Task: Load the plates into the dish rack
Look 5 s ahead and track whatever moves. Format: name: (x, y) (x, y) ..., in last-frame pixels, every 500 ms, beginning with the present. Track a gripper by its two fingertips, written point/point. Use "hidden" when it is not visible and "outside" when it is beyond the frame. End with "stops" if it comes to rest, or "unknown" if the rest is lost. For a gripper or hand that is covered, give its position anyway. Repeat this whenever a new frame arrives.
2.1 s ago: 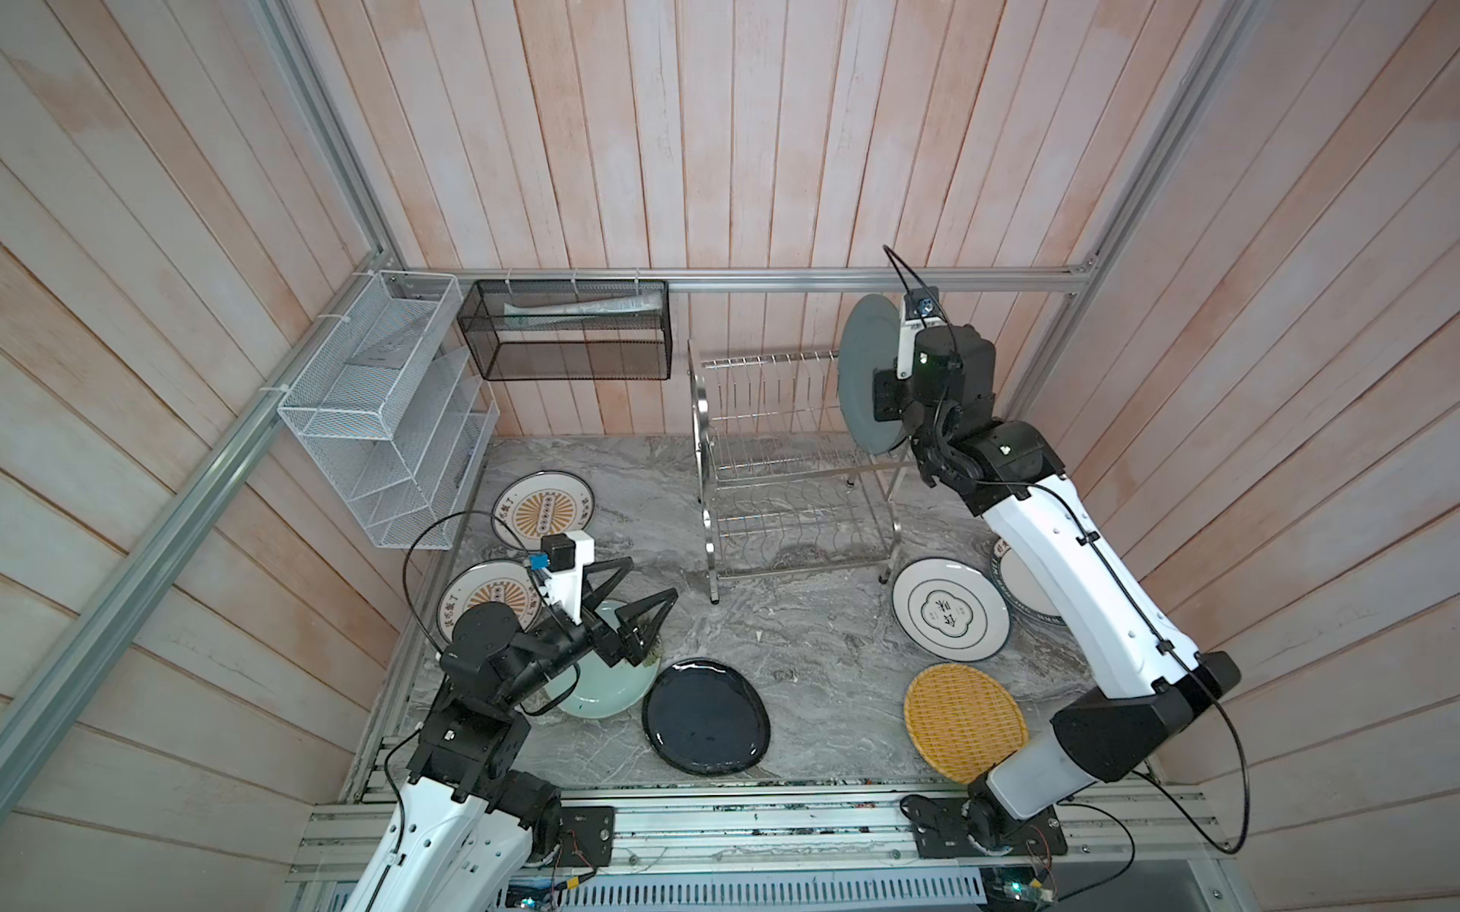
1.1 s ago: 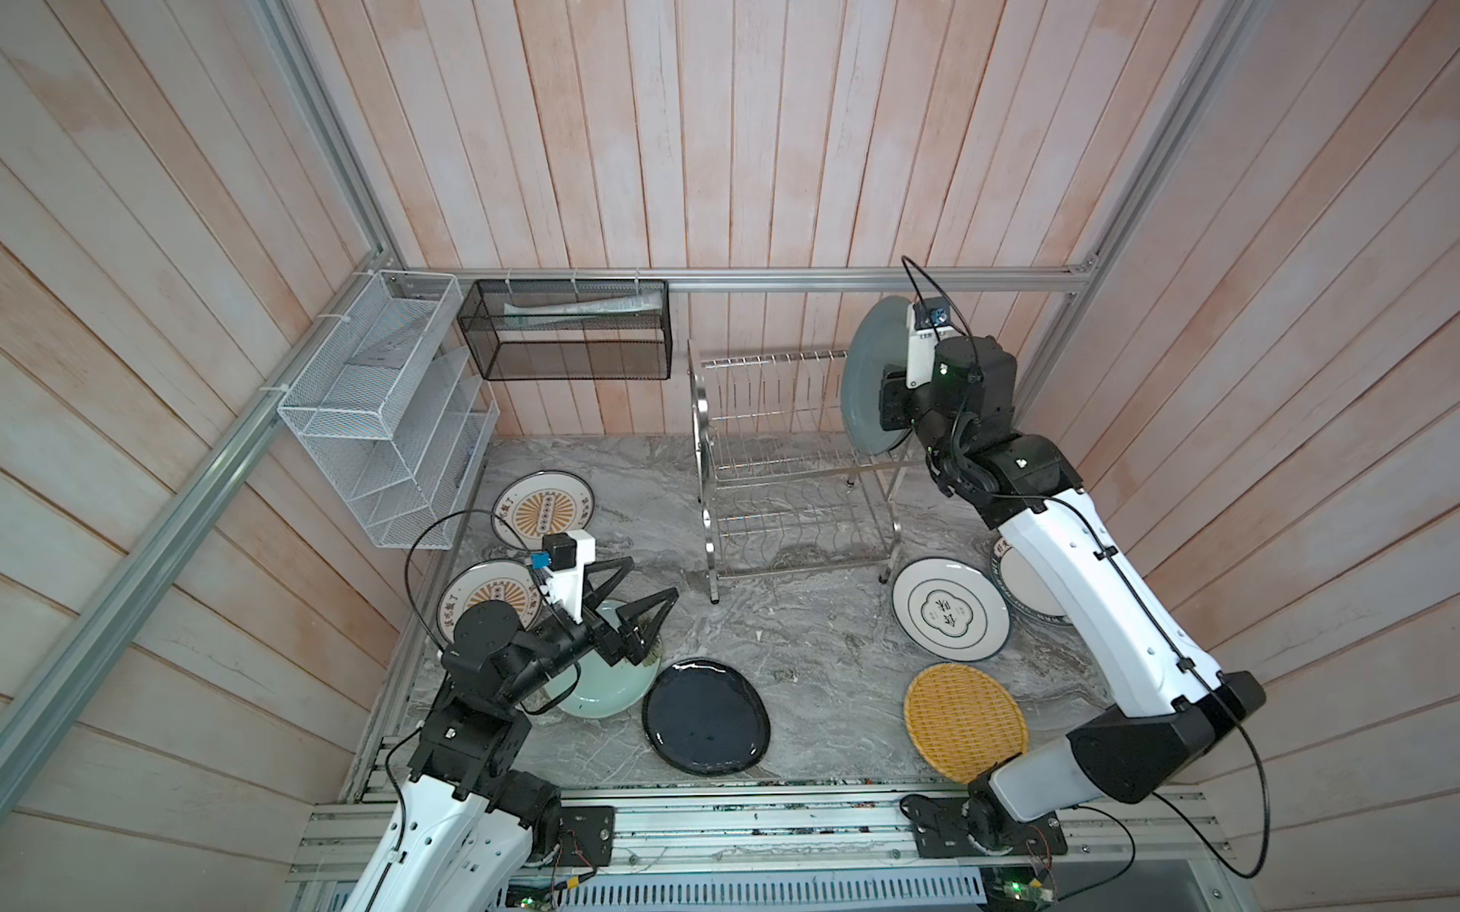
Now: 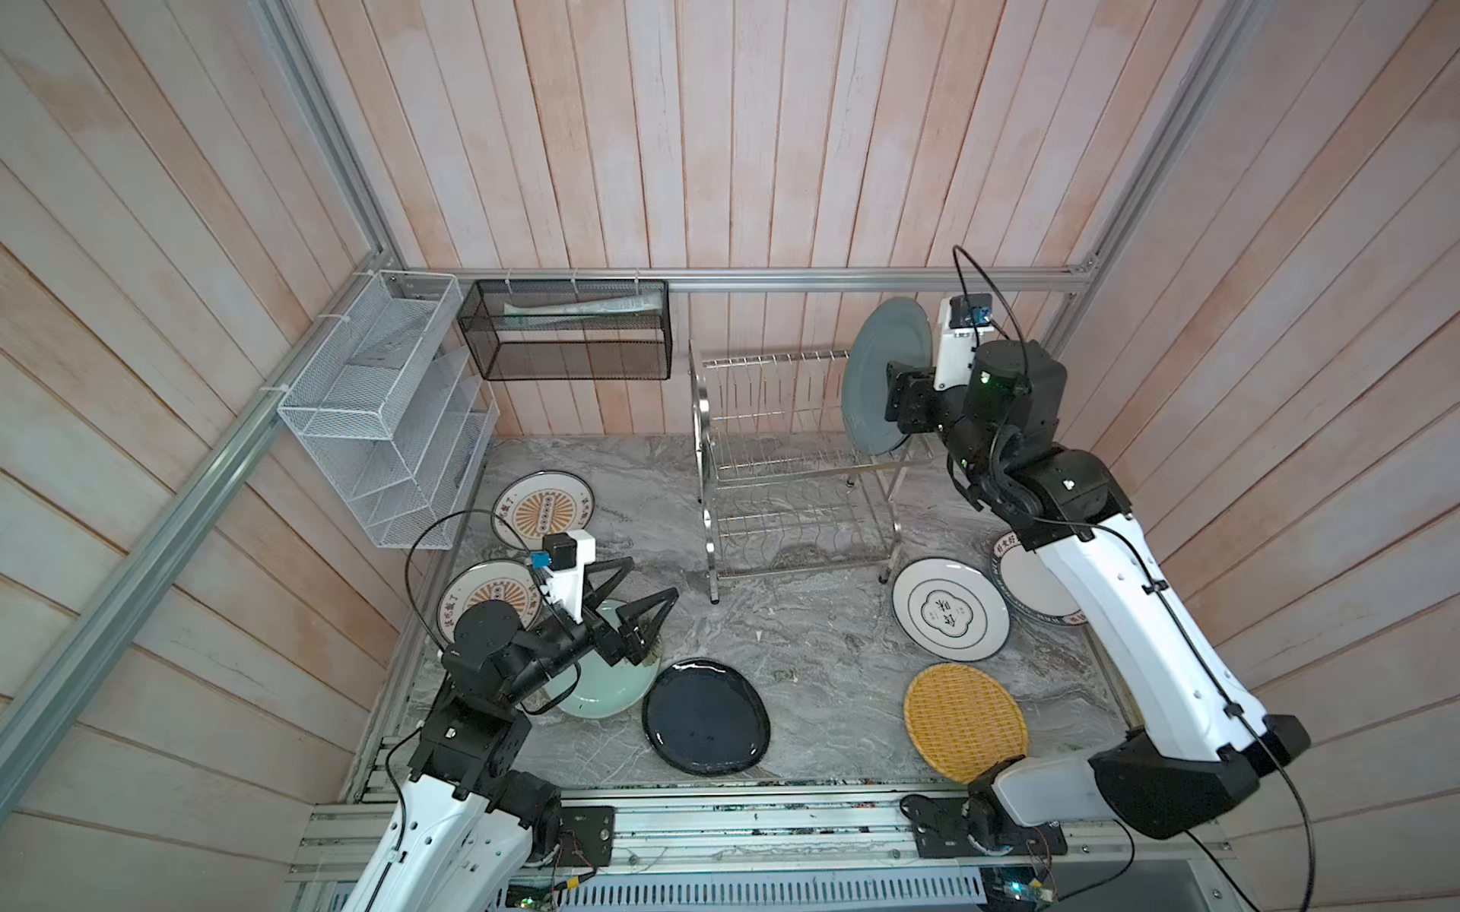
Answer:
white plate with orange sunburst: (543, 508) (543, 508) (543, 508) (543, 508) (543, 508) (543, 508) (543, 508) (550, 494) (566, 481) (593, 495) (639, 527)
left gripper: (632, 561)/(678, 591) (632, 558)/(675, 579) (600, 540)/(623, 543) (576, 538)/(597, 542) (552, 536)/(571, 541) (544, 530)/(562, 535) (541, 531)/(559, 535) (547, 526)/(559, 530) (557, 521)/(567, 524) (572, 537)/(581, 539) (605, 563)/(610, 566)
right gripper: (887, 372)/(922, 376) (851, 494)/(909, 483) (780, 593)/(830, 565) (772, 599)/(821, 568) (764, 605)/(812, 570) (760, 608)/(806, 572) (760, 611)/(803, 572) (757, 611)/(803, 572) (757, 611)/(804, 572) (763, 604)/(812, 570) (772, 590)/(813, 568)

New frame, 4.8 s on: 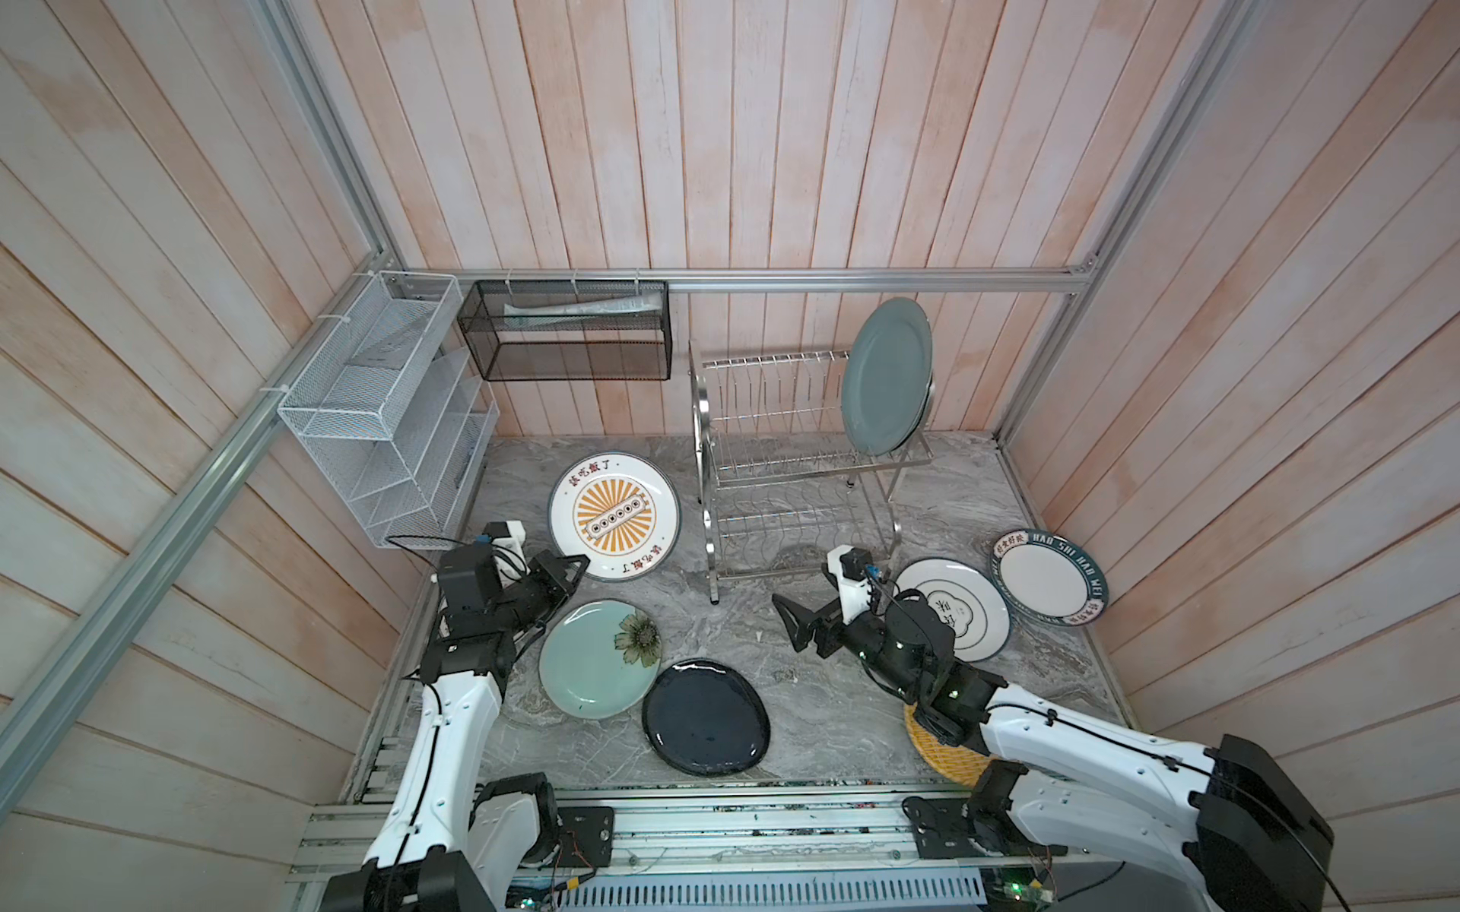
white plate with orange sunburst: (614, 515) (676, 544) (739, 572) (739, 572) (739, 572) (737, 572) (748, 568) (760, 518) (792, 358) (823, 355) (851, 356)
left gripper: (584, 556)/(591, 559) (636, 573)/(640, 577) (689, 591)/(689, 595) (689, 591)/(689, 595) (689, 591)/(689, 595) (689, 591)/(689, 595) (680, 581)/(687, 591) (664, 575)/(682, 588) (659, 575)/(673, 602) (623, 572)/(654, 594) (591, 572)/(639, 591)
right gripper: (771, 595)/(821, 568) (773, 583)/(802, 569) (776, 570)/(782, 570) (782, 568)/(787, 568) (782, 570)/(787, 570) (782, 570)/(787, 570) (796, 568)/(801, 568) (814, 522)/(819, 522) (846, 378)/(851, 376) stops

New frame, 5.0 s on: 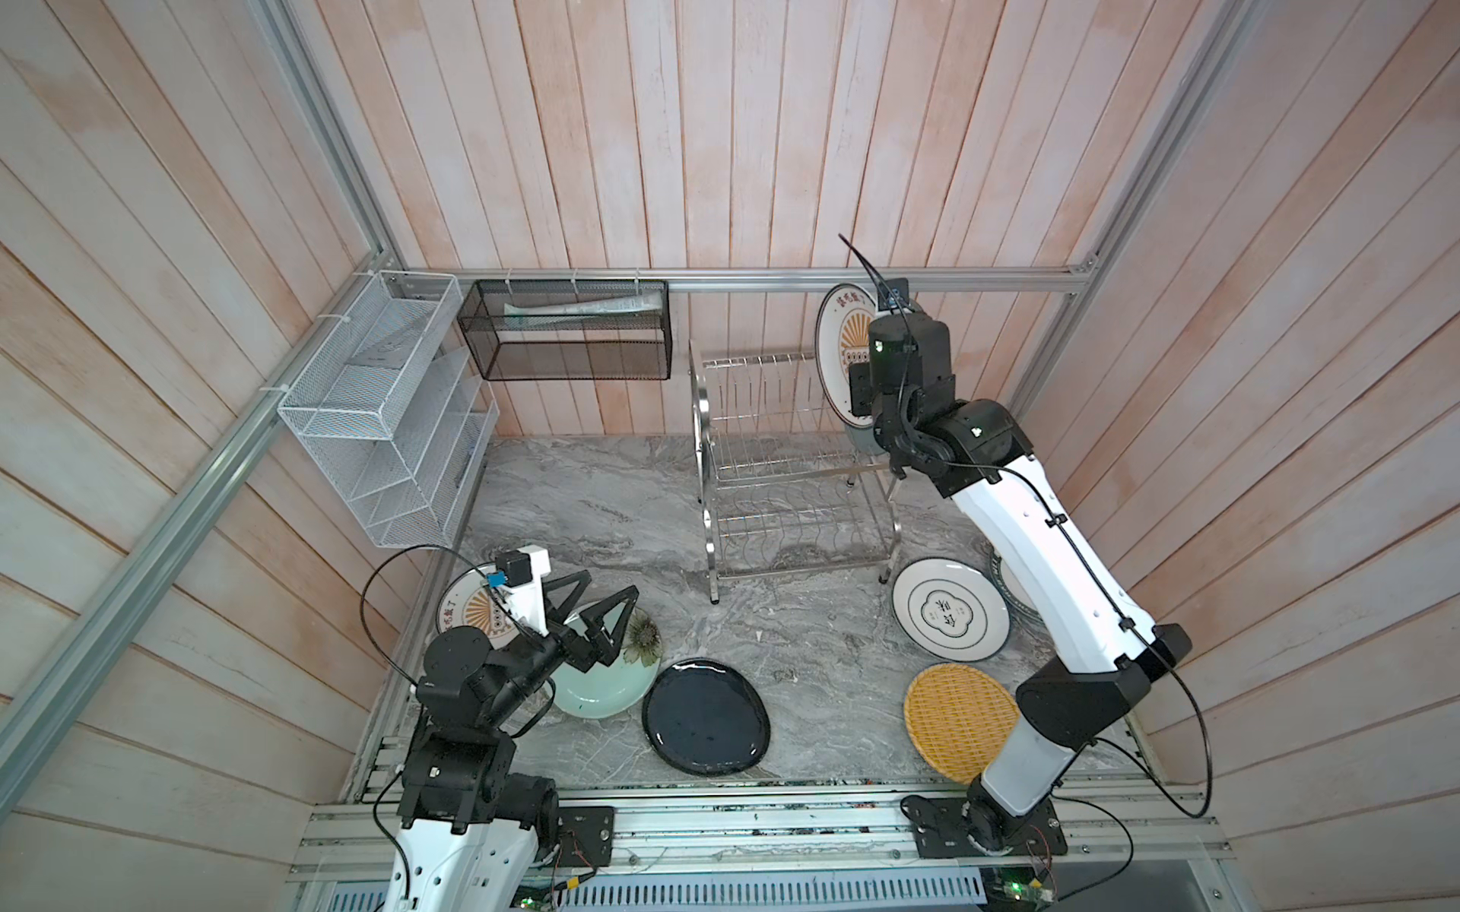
right gripper: (849, 372)/(858, 372) (851, 383)/(860, 383) (849, 388)/(858, 388) (847, 391)/(856, 391) (846, 392)/(855, 392) (844, 394)/(853, 394) (844, 394)/(853, 394) (835, 403)/(844, 403) (833, 413)/(842, 413) stops

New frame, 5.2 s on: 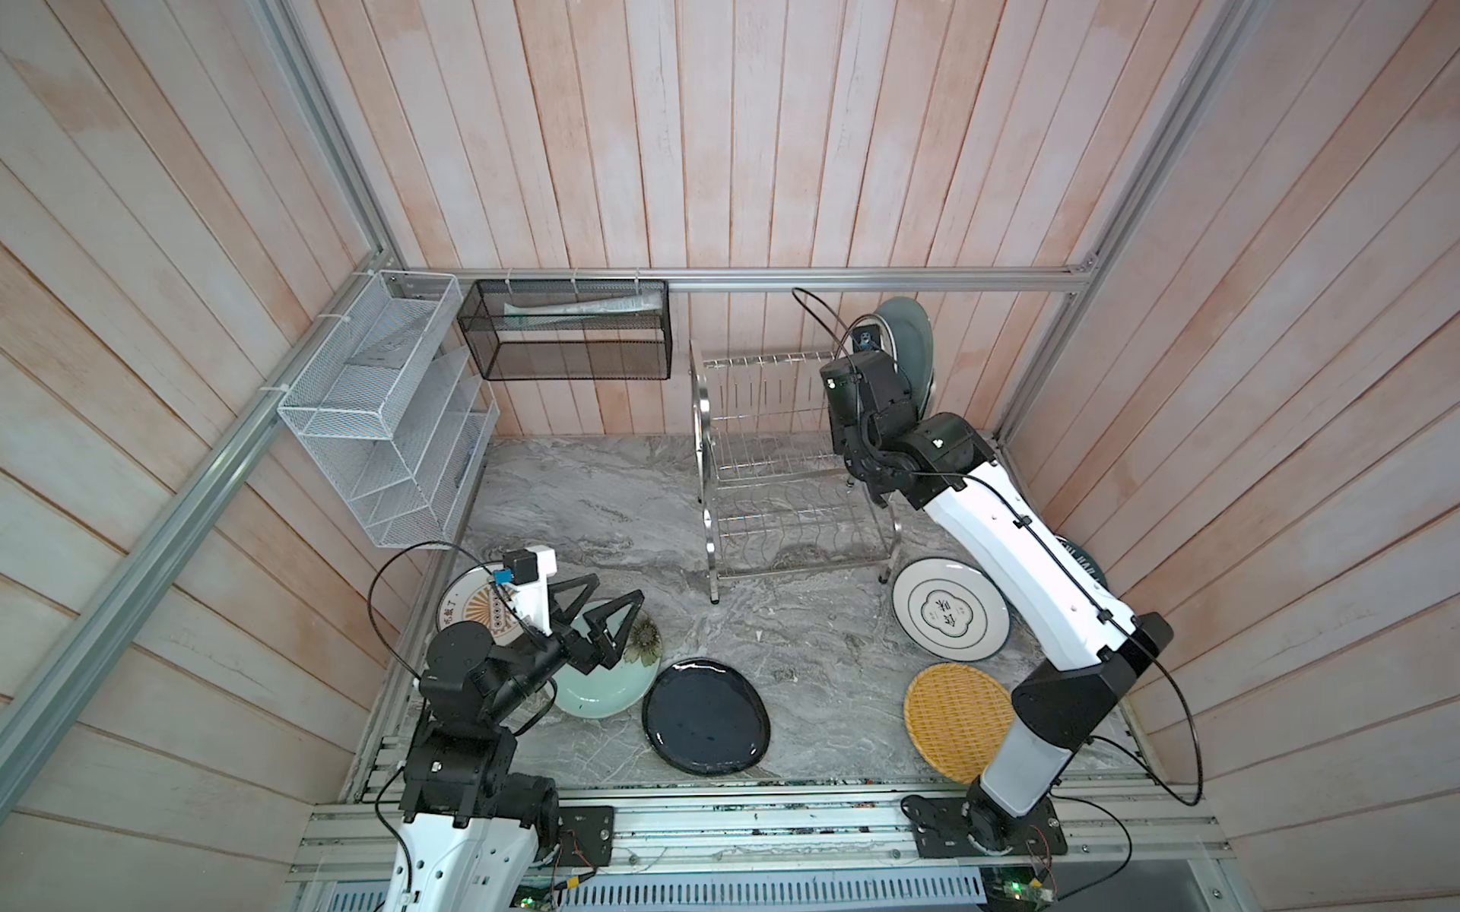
mint green plate with flower: (600, 659) (600, 659) (600, 659) (600, 659) (600, 659) (600, 659) (618, 634) (636, 609) (636, 607) (640, 601) (617, 603)
left gripper: (598, 577)/(643, 593) (598, 577)/(644, 590) (597, 582)/(641, 590) (578, 607)/(611, 610) (566, 643)/(593, 652) (577, 659)/(598, 666) (591, 636)/(614, 638) (607, 620)/(630, 620) (609, 628)/(626, 630) (611, 633)/(623, 635) (589, 639)/(599, 642)
right gripper: (846, 410)/(855, 410) (842, 403)/(871, 403) (870, 428)/(910, 431) (821, 536)/(874, 528) (769, 593)/(821, 570) (755, 609)/(803, 579) stops

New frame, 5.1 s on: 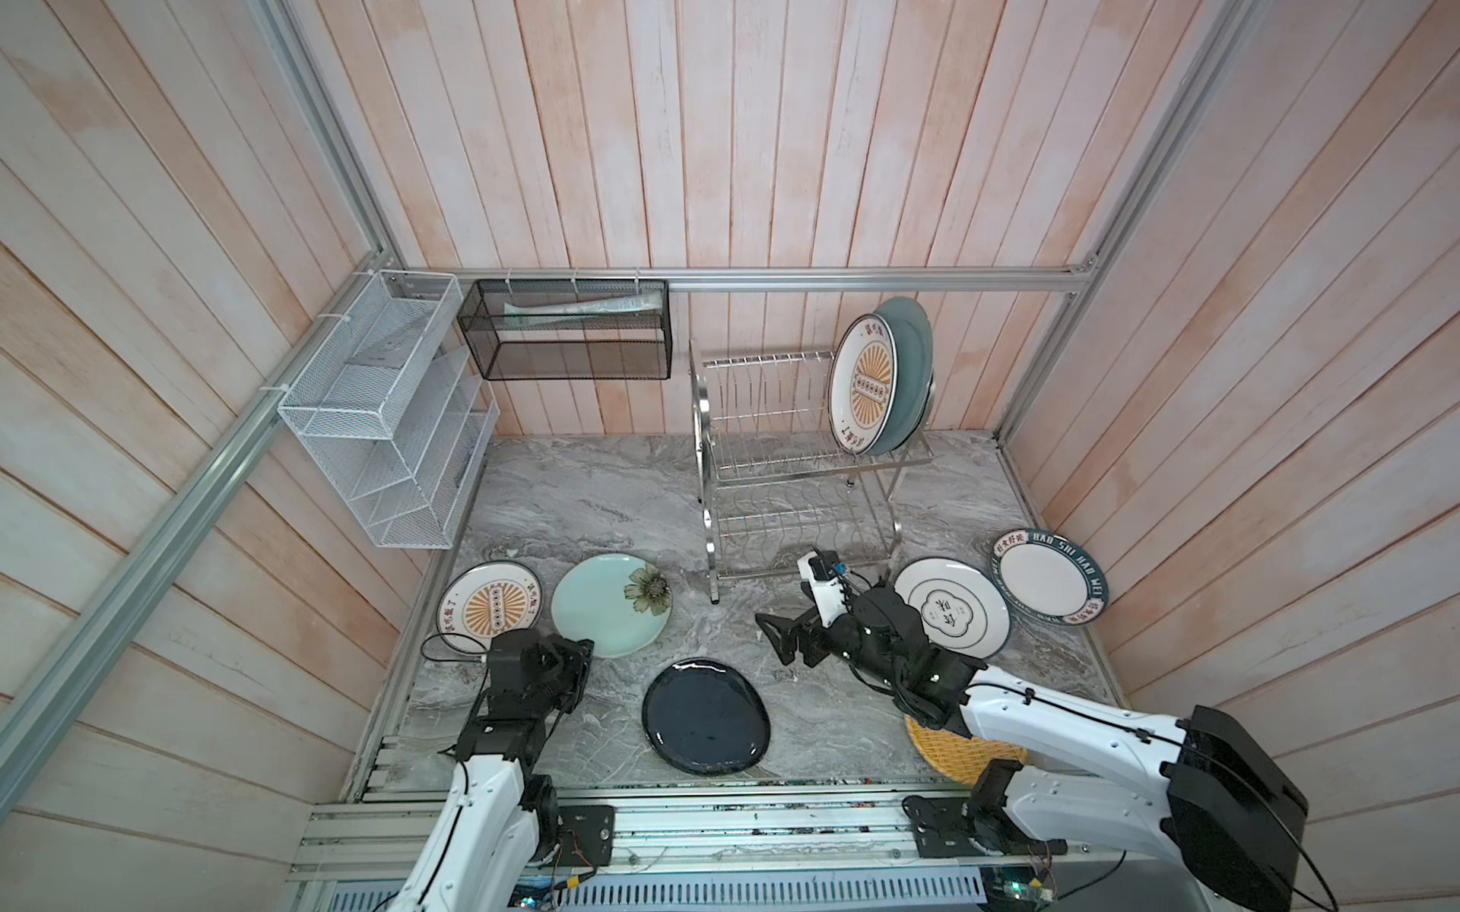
mint green plate with flower: (611, 604) (624, 566) (702, 561) (743, 563) (754, 561) (755, 562) (759, 563) (780, 561) (796, 445) (827, 375) (845, 356)
left gripper: (584, 641)/(593, 643) (589, 601)/(596, 603) (656, 582)/(658, 586) (695, 575)/(695, 579) (705, 569)/(705, 574) (705, 568)/(705, 572) (702, 565)/(703, 570) (687, 549)/(691, 559) (611, 563)/(655, 565) (597, 575)/(645, 580) (593, 578)/(643, 587)
right gripper: (755, 613)/(801, 584) (779, 583)/(823, 564) (785, 558)/(819, 550) (783, 545)/(801, 546) (787, 539)/(793, 545) (789, 545)/(792, 549) (796, 545)/(798, 549) (817, 545)/(819, 549) (839, 438)/(844, 438) (853, 382)/(860, 381) (854, 363)/(864, 361)

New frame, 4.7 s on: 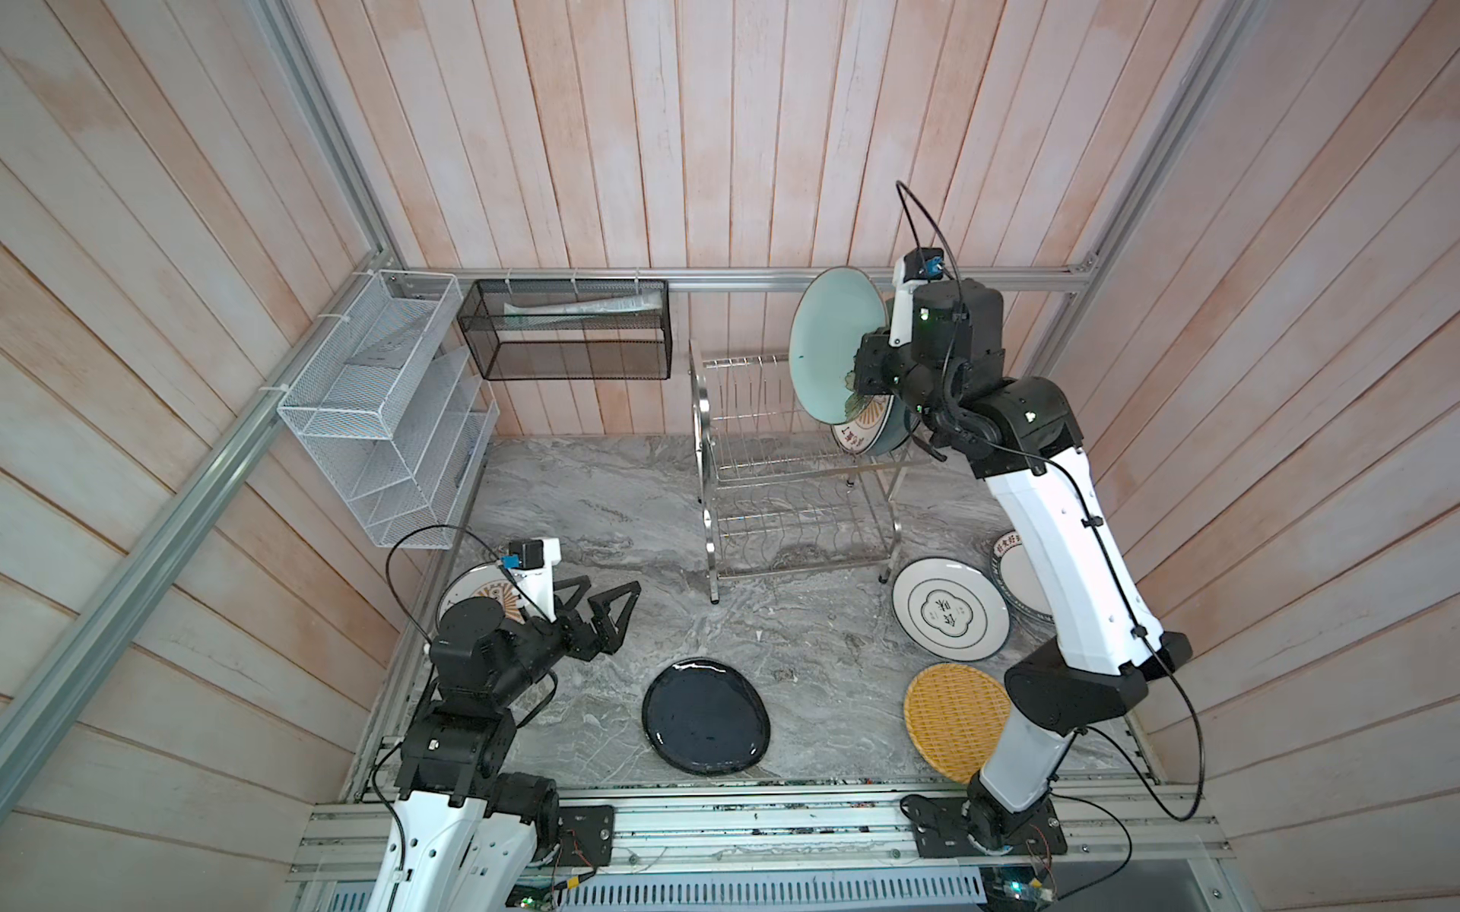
mint green plate with flower: (839, 347) (849, 362) (842, 370) (838, 377) (837, 383) stops
right gripper: (858, 360)/(867, 358) (852, 364)/(861, 364) (840, 368)/(849, 368) (828, 375)/(837, 375) (823, 381)/(832, 381) (823, 386)/(832, 386) (827, 384)/(836, 384) (828, 379)/(843, 379) (828, 375)/(852, 377) (839, 394)/(874, 396) (851, 422)/(898, 424)

